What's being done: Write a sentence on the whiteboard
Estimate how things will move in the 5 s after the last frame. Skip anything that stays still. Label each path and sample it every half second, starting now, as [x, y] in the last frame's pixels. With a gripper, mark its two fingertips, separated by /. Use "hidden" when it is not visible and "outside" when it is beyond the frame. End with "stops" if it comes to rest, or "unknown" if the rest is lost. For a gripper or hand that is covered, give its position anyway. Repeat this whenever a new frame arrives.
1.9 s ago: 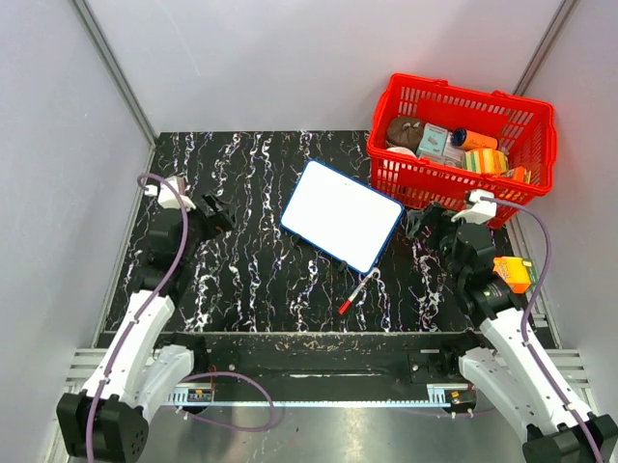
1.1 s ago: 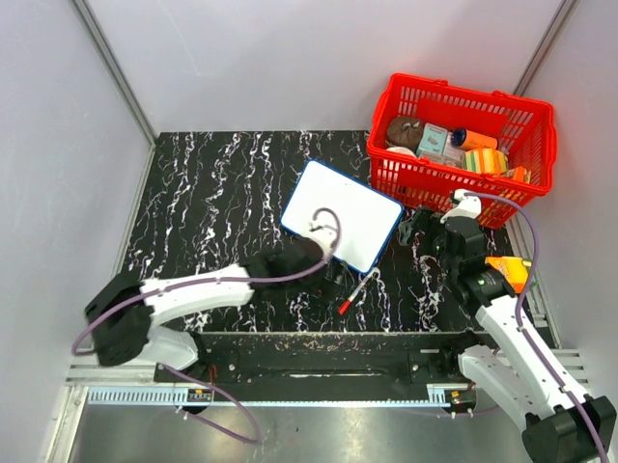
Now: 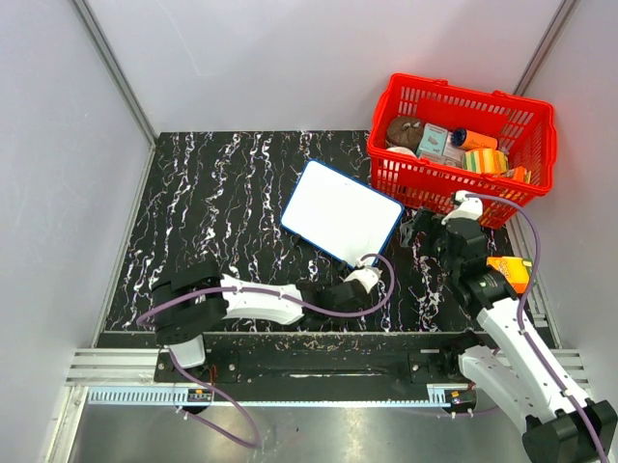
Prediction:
white marker with red cap: [357, 291] [353, 268] [339, 207] [352, 195] [348, 211] [343, 228] [331, 229] [319, 229] [310, 225] [309, 215] [313, 214]
robot's left gripper: [345, 308]/[345, 308] [336, 286]/[336, 286] [326, 239]/[326, 239] [338, 230]/[338, 230] [331, 226]/[352, 243] [300, 206]/[323, 221] [346, 210]/[354, 217] [346, 213]/[346, 213] [303, 207]/[303, 208] [300, 196]/[301, 196] [304, 193]/[304, 194]
robot's right gripper: [403, 226]/[435, 233] [401, 212]/[431, 215] [359, 222]/[369, 217] [341, 219]/[344, 214] [340, 215]/[340, 215] [337, 239]/[337, 239] [338, 251]/[339, 251] [338, 242]/[351, 231] [342, 222]/[354, 215] [336, 224]/[334, 215] [330, 224]/[323, 219]

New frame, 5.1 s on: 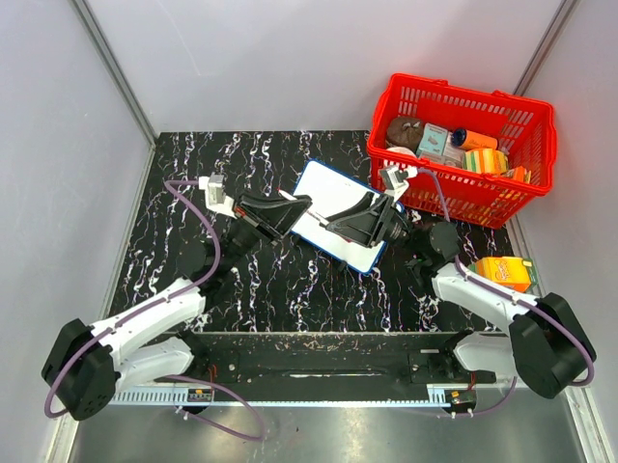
white marker with red cap: [315, 215] [318, 216] [315, 214] [320, 218] [340, 234] [352, 256] [347, 260] [346, 262] stops
robot's left gripper: [309, 197]/[309, 198] [313, 198]/[313, 199] [310, 198]/[310, 199] [302, 195]/[315, 212] [275, 193]/[301, 214] [288, 207]/[314, 226] [313, 224]/[328, 247] [324, 239]/[330, 262] [330, 263]/[330, 265] [332, 269]/[332, 270] [329, 269]/[329, 270]
robot's right gripper: [327, 225]/[321, 221] [325, 225]/[319, 221] [323, 221]/[319, 219] [321, 221]/[320, 221] [337, 235]/[338, 233] [349, 255]/[351, 253] [349, 264]/[351, 262] [348, 264]/[349, 262] [347, 260]/[348, 258] [343, 262]/[348, 254] [339, 264]/[344, 257]

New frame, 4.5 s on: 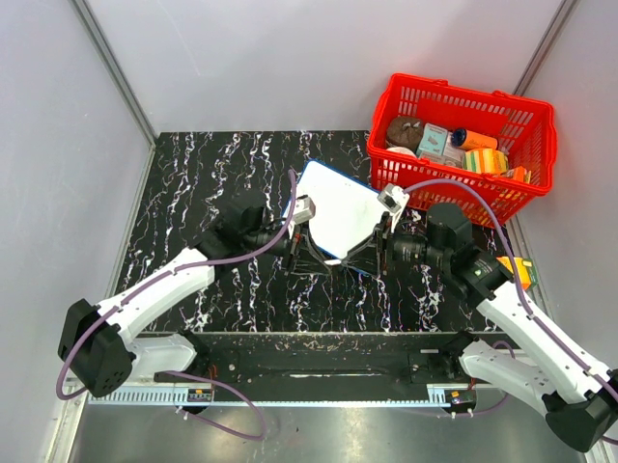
blue-framed whiteboard: [342, 216] [342, 216] [342, 216] [342, 216] [342, 216] [340, 211] [338, 204] [325, 206] [330, 224] [336, 241] [336, 241]
white marker with red cap: [342, 261] [341, 263] [341, 265] [350, 262] [368, 250] [377, 248] [382, 247] [383, 246] [385, 246] stops
robot's left gripper: [332, 268]/[332, 269] [329, 270]/[329, 271] [327, 272]/[327, 273] [316, 234]/[329, 256] [280, 211]/[303, 217] [289, 236]/[306, 241] [297, 238]/[301, 239] [301, 245]/[303, 245] [307, 267]/[309, 267] [307, 289]/[330, 295] [294, 279]/[325, 287]
robot's right gripper: [342, 261]/[347, 253] [339, 265]/[343, 257] [339, 265]/[341, 262] [340, 257]/[342, 255] [366, 247]/[369, 245] [379, 243]/[383, 242] [381, 244]/[385, 242] stops

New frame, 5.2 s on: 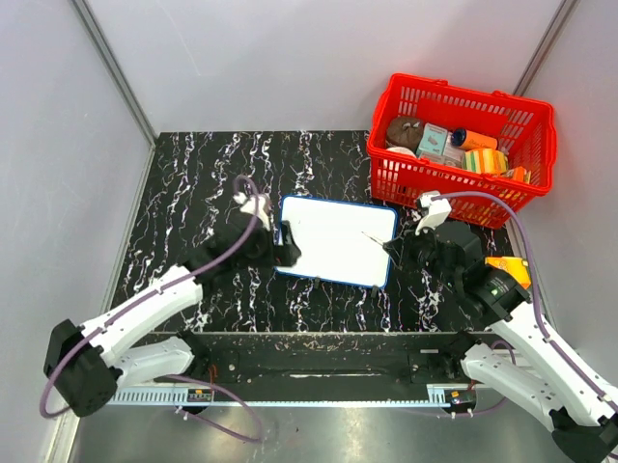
blue-framed whiteboard: [336, 241] [336, 241] [336, 241] [337, 241] [339, 243] [341, 245] [341, 245] [347, 246] [352, 246] stops
robot's left gripper: [269, 252]/[299, 252] [266, 233]/[287, 230] [280, 239]/[296, 238] [292, 252]/[306, 254] [306, 259]/[320, 262] [306, 258]/[322, 262] [286, 244]/[301, 248] [297, 247]/[297, 247] [299, 248]/[299, 248] [303, 248]/[303, 248] [288, 240]/[303, 247]

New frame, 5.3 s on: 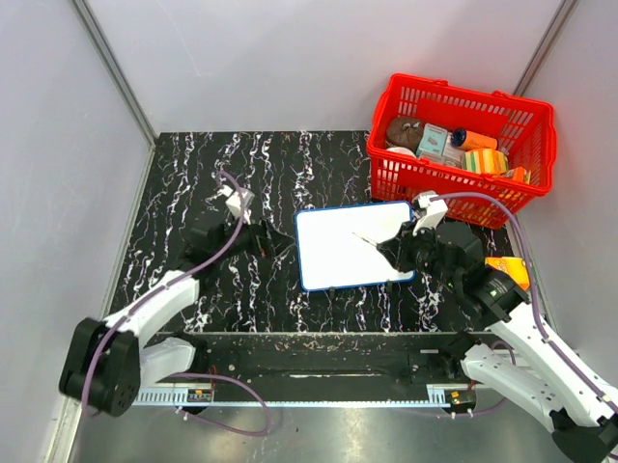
white marker with red cap: [381, 248] [375, 245] [375, 243] [369, 243] [364, 240] [359, 236] [354, 233] [350, 231] [344, 231] stops
robot's left gripper: [273, 231]/[294, 239] [252, 236]/[276, 240] [252, 240]/[276, 245] [261, 245]/[284, 252] [279, 233]/[297, 241] [285, 226]/[301, 234] [293, 223]/[306, 230] [304, 227]/[310, 231] [308, 230]/[309, 230] stops
robot's right gripper: [379, 245]/[383, 244] [373, 243]/[376, 242] [373, 241]/[376, 240] [368, 242]/[371, 240] [361, 239]/[364, 238] [356, 234]/[359, 233] [352, 231]/[355, 230] [348, 228]/[351, 226] [343, 227]/[346, 226] stops

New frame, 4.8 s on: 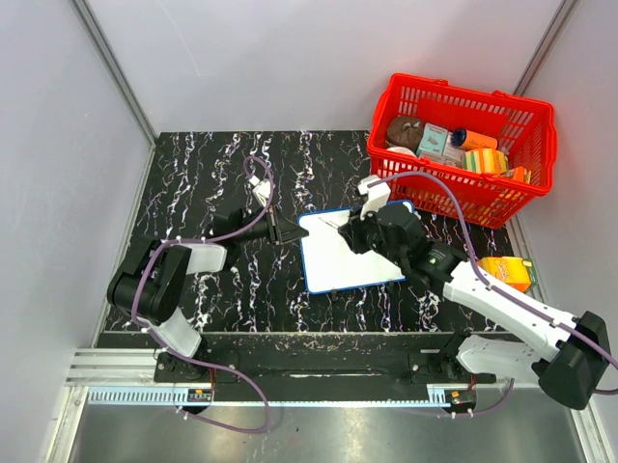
white marker with red cap: [344, 231] [343, 231] [343, 231] [344, 234] [344, 241] [345, 247] [349, 239] stops
robot's right gripper: [340, 229]/[344, 227] [339, 230]/[343, 229] [340, 229]/[343, 228] [340, 233]/[343, 231] [341, 238]/[344, 237] [341, 246]/[344, 244] [346, 236]/[350, 234] [347, 234]/[350, 232] [345, 232]/[348, 231] stops

